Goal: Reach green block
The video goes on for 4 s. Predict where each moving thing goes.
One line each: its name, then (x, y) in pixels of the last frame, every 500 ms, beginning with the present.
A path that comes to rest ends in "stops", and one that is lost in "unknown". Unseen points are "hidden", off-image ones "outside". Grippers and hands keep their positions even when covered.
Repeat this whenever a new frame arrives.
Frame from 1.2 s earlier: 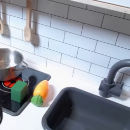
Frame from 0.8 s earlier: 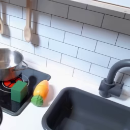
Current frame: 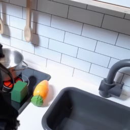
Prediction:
gripper: outside outside (2, 83) (9, 73) (11, 72) (13, 77) (14, 81) (17, 85) (19, 89)

